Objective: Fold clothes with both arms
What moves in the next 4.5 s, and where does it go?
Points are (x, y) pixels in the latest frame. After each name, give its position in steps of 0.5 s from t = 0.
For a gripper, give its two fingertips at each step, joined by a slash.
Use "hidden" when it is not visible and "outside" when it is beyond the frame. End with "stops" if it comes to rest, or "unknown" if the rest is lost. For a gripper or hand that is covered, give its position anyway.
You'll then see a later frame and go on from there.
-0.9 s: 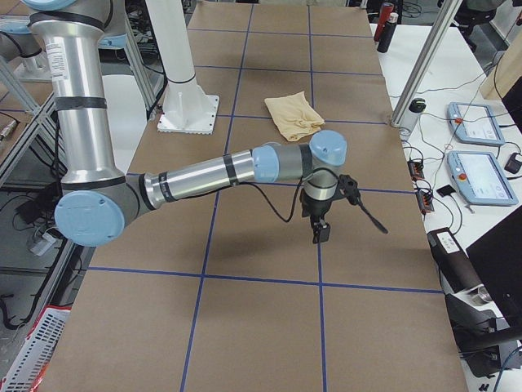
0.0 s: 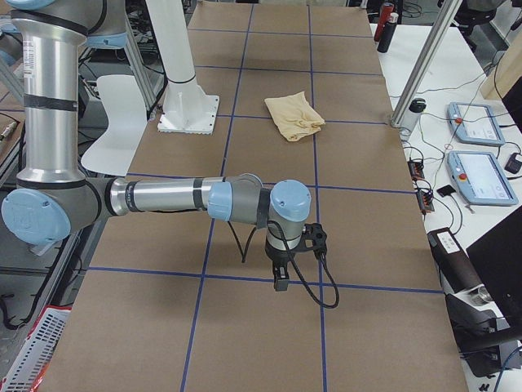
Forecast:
robot's right gripper: (274, 256)/(278, 286) (274, 256)/(277, 286) (271, 255)/(274, 285) (265, 256)/(267, 286) (268, 254)/(269, 284) stops

